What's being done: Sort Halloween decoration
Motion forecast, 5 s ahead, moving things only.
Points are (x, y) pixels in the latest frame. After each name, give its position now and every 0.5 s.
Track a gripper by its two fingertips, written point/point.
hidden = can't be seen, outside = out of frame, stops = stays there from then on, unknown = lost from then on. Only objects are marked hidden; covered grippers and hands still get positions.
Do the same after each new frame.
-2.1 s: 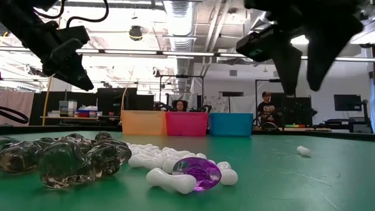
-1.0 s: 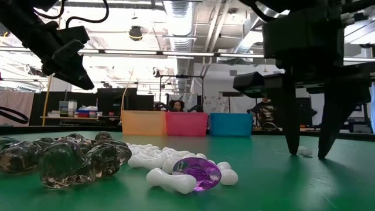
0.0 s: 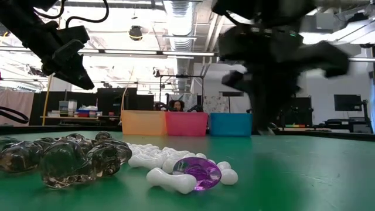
white toy bone: (129, 147) (129, 147) (129, 147) (129, 147) (129, 147) (129, 147) (128, 146) (128, 146) (131, 146) (142, 146) (173, 147)
robot's right gripper: (259, 134)/(259, 134) (223, 92)/(223, 92) (222, 99)/(223, 98) (188, 83)/(189, 87) (109, 109)/(112, 108) (106, 144)/(105, 139) (110, 98)/(110, 100) (108, 130)/(108, 129) (115, 135)/(115, 133) (104, 150)/(105, 148) (121, 151)/(122, 151)

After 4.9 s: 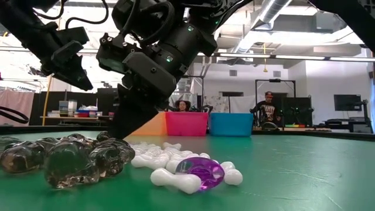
white toy bone: (139, 145) (139, 144) (139, 144) (140, 144) (141, 141) (144, 118) (138, 133) (137, 137) (137, 137) (150, 137) (152, 137)
robot's right gripper: (118, 156)/(118, 155) (145, 122)/(144, 122) (134, 117)/(129, 118) (133, 143)/(129, 142) (146, 149)/(145, 148) (151, 118)/(151, 118) (196, 90)/(196, 90) (151, 105)/(153, 106) (136, 131)/(147, 132) (140, 138)/(148, 136) (139, 120)/(146, 119)

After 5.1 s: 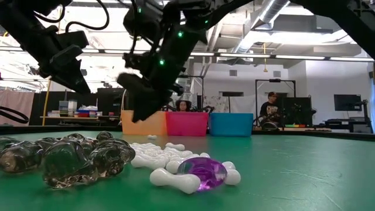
white toy bone: (152, 137) (152, 137) (152, 137) (152, 137) (152, 137) (152, 137) (159, 128) (180, 93) hidden hidden hidden
robot's left gripper: (85, 91)/(89, 91) (83, 92)/(86, 92) (85, 90)/(89, 90) (85, 90)/(89, 90) (85, 89)/(89, 89) (85, 89)/(89, 89) (84, 90)/(88, 91) (83, 91)/(87, 91) (80, 93)/(84, 93) (78, 96)/(81, 96) (79, 94)/(84, 94)
robot's right gripper: (135, 119)/(143, 118) (141, 96)/(149, 97) (150, 103)/(158, 104) (149, 131)/(157, 131) (153, 138)/(161, 138) (160, 145)/(160, 145) (156, 118)/(156, 118) (192, 87)/(192, 87) (214, 104)/(216, 104) (332, 103)/(335, 103) outside

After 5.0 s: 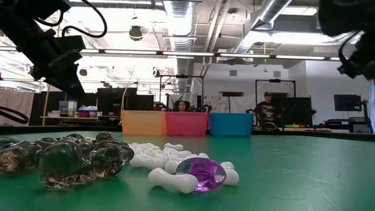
white toy bone: hidden hidden hidden hidden hidden (372, 144) (367, 144) (352, 122) (300, 97) (244, 91) hidden
robot's right gripper: outside outside outside outside outside (374, 121)/outside (355, 157)/(374, 154) (362, 139)/(362, 139) (305, 91)/(305, 91) (228, 87)/(228, 87) (222, 91)/(229, 93)

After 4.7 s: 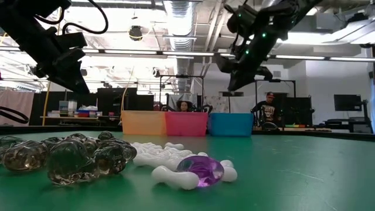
white toy bone: (174, 147) (174, 147) (174, 147) (174, 147) (174, 147) hidden (156, 146) (181, 120) hidden hidden hidden
robot's right gripper: (228, 89)/(231, 90) (205, 85)/(212, 89) (174, 107)/(183, 109) (172, 125)/(184, 127) (164, 146)/(176, 146) (151, 147)/(159, 146) (149, 151)/(150, 151) (173, 116)/(173, 116) (215, 95)/(215, 95) (220, 100)/(223, 101) (192, 78)/(193, 84)

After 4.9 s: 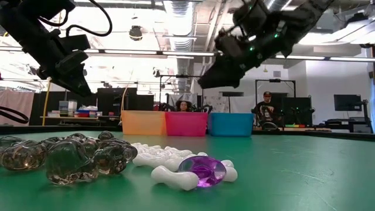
white toy bone: (170, 152) (204, 155) (238, 159) (260, 161) (274, 163) (287, 165) (292, 166) stops
robot's right gripper: (198, 81)/(201, 86) (149, 95)/(152, 100) (148, 142)/(150, 142) (159, 159)/(160, 157) (168, 145)/(168, 145) (204, 93)/(204, 93) (221, 98)/(222, 99) (212, 92)/(216, 97) (265, 59)/(266, 74) (293, 105)/(290, 113) (283, 123)/(283, 127)

